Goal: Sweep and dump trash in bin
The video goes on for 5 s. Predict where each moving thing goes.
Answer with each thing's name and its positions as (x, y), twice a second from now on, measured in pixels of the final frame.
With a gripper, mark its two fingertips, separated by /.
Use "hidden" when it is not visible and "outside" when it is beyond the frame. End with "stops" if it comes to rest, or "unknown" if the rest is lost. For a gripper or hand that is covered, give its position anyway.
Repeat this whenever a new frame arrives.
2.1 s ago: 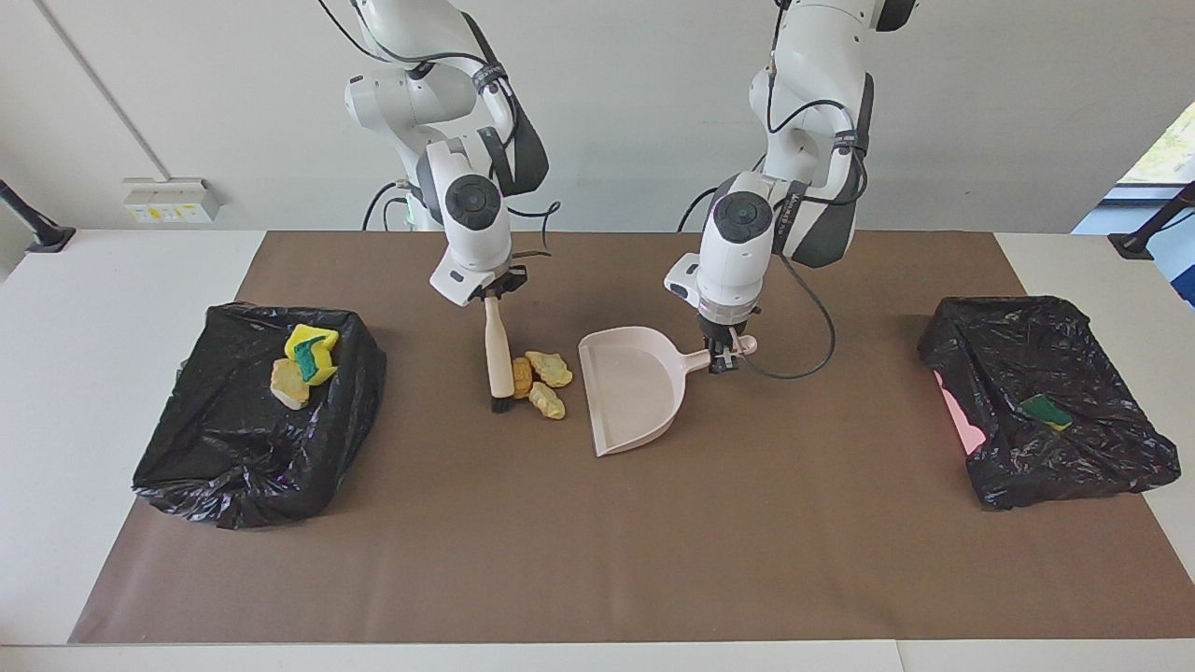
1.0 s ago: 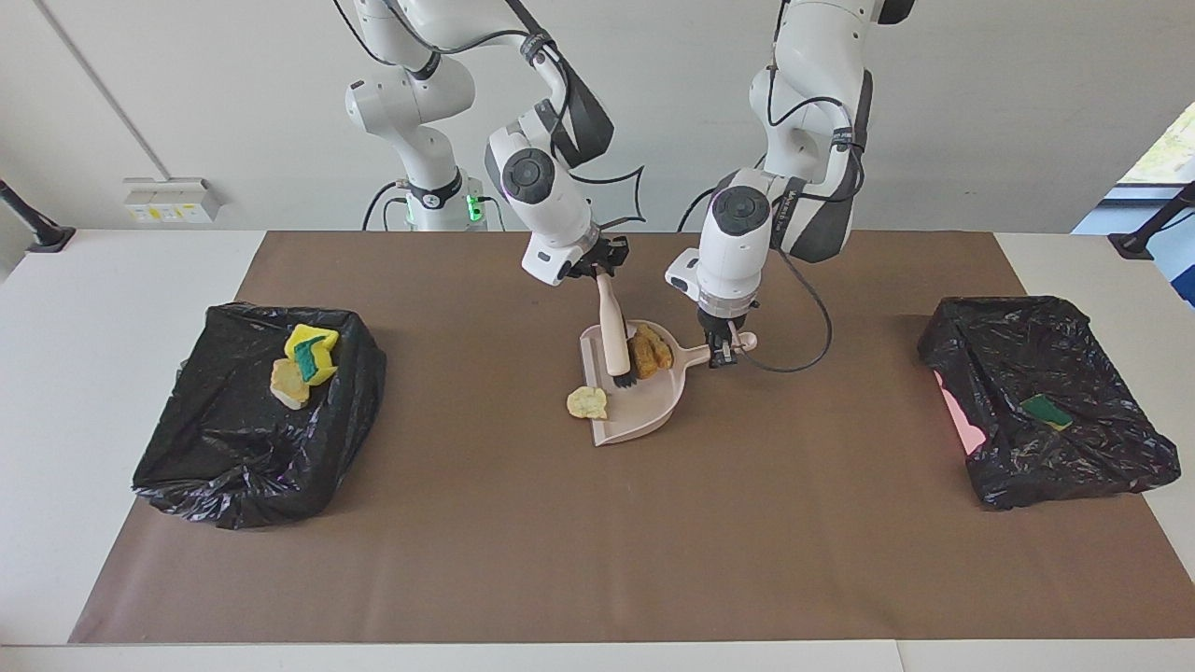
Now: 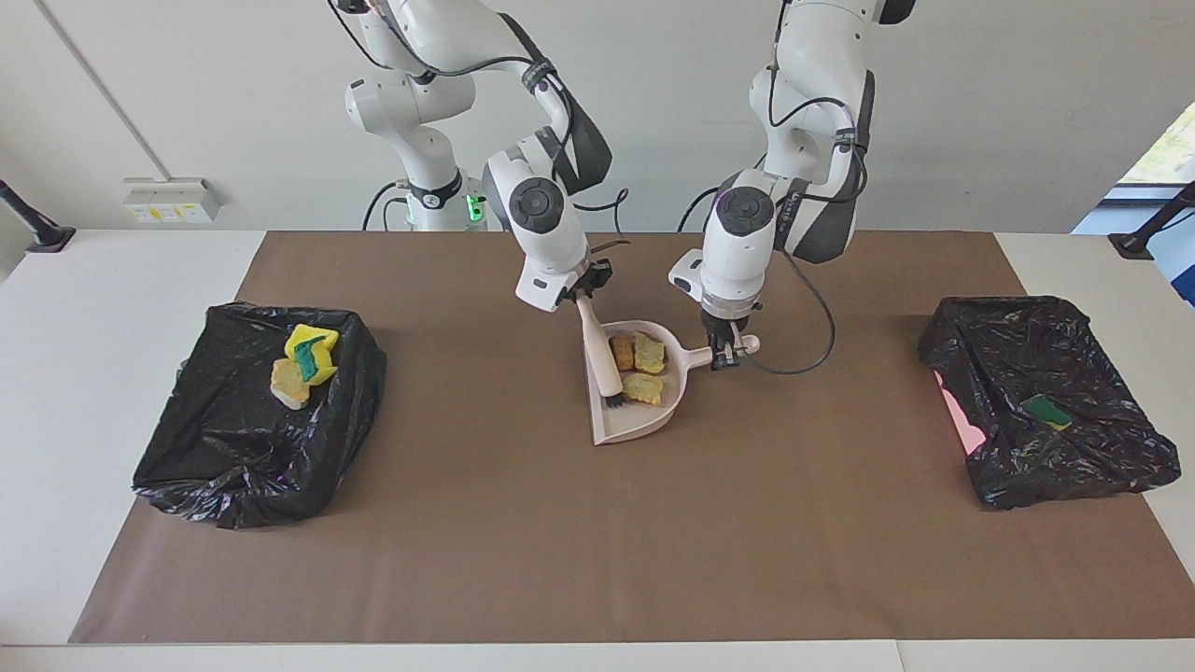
hand brush with beige handle: (599, 349) (591, 318) (584, 289) (586, 273) stops
pink dustpan: (640, 377) (646, 378) (697, 382) (782, 388) (909, 372) (1044, 352) (1108, 329) (1118, 318) (1130, 312) (1135, 307) (1077, 368)
orange-brown food scrap: (624, 353) (627, 350) (673, 353) (752, 356) (868, 340) (987, 333) (1038, 318) (1021, 325) (996, 342) (987, 338) (986, 338)
pale yellow food scrap: (650, 353) (654, 354) (703, 355) (786, 357) (902, 339) (1017, 318) (1068, 300) (1058, 304) (1040, 322) (1019, 339) hidden
pale yellow food scrap: (642, 388) (648, 389) (701, 395) (791, 399) (925, 380) (1064, 354) (1113, 337) (1075, 346) (1032, 363) (1013, 366) hidden
robot's left gripper: (713, 355)/(717, 369) (713, 356)/(717, 370) (745, 365)/(749, 380) (861, 357)/(869, 373) (986, 321)/(1001, 336) (1093, 274)/(1114, 285) (1157, 248)/(1180, 257) (1175, 235)/outside outside (1177, 242)/outside (1051, 307)/(1075, 317)
robot's right gripper: (576, 299)/(589, 294) (567, 266)/(581, 265) (579, 229)/(592, 229) (580, 228)/(592, 228) (582, 236)/(594, 236) (578, 239)/(605, 238) (572, 247)/(619, 245) (532, 245)/(583, 247) (452, 246)/(511, 249) (391, 240)/(454, 244) (303, 200)/(370, 207)

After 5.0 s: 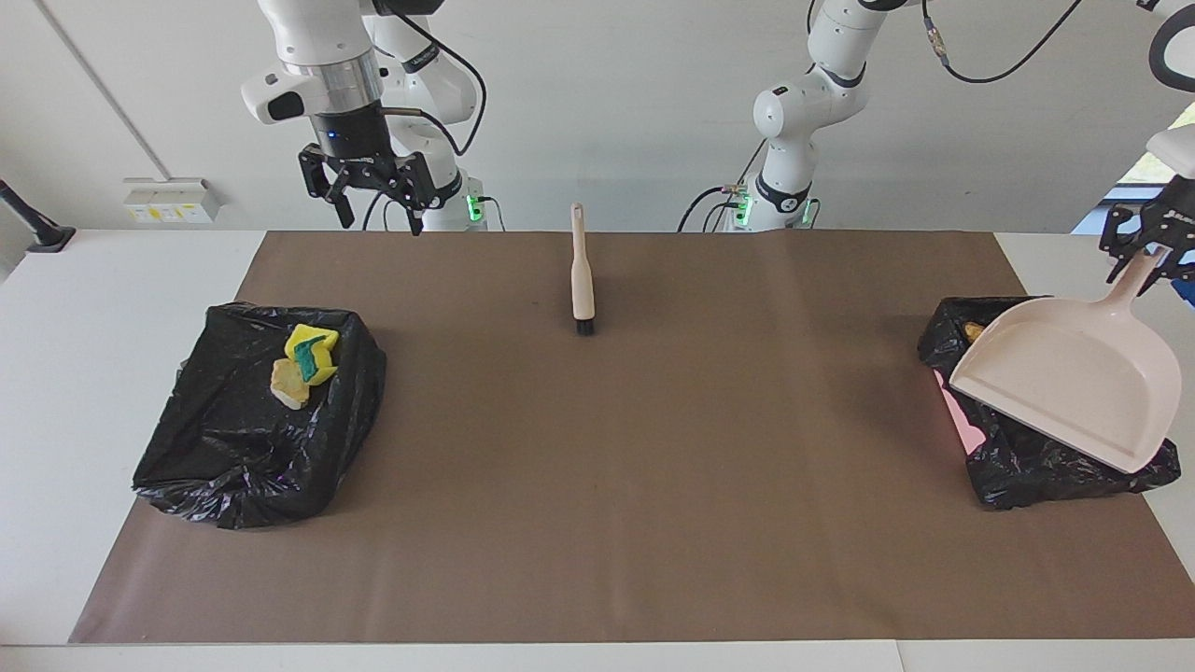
pink dustpan: (1072, 373) (877, 453) (721, 466) (623, 453) (584, 470) stops
robot's left gripper: (1041, 312)/(1066, 322) (888, 358)/(911, 364) (725, 378)/(745, 383) (622, 370)/(640, 374) (580, 392)/(598, 394) (579, 397)/(597, 398) (573, 392)/(621, 396) (666, 342)/(727, 345) (803, 257)/(872, 265) (863, 200)/(933, 208) (920, 192)/(991, 196)
robot's right gripper: (295, 197)/(362, 204) (221, 187)/(288, 193) (250, 235)/(312, 244) (245, 219)/(310, 226) (242, 210)/(308, 216) (242, 210)/(308, 216) (243, 210)/(309, 217) (249, 211)/(317, 218) (255, 213)/(323, 218) stops

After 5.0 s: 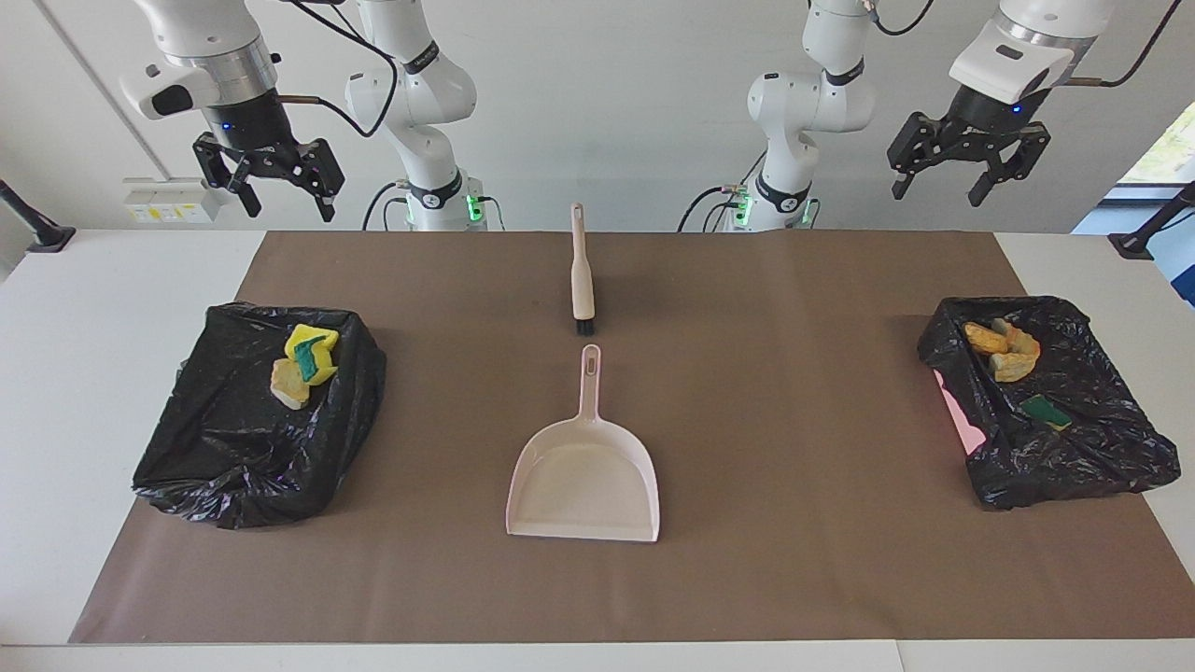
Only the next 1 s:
robot's left gripper: (919, 193)/(990, 197) (924, 192)/(995, 196) (943, 194)/(1013, 195)

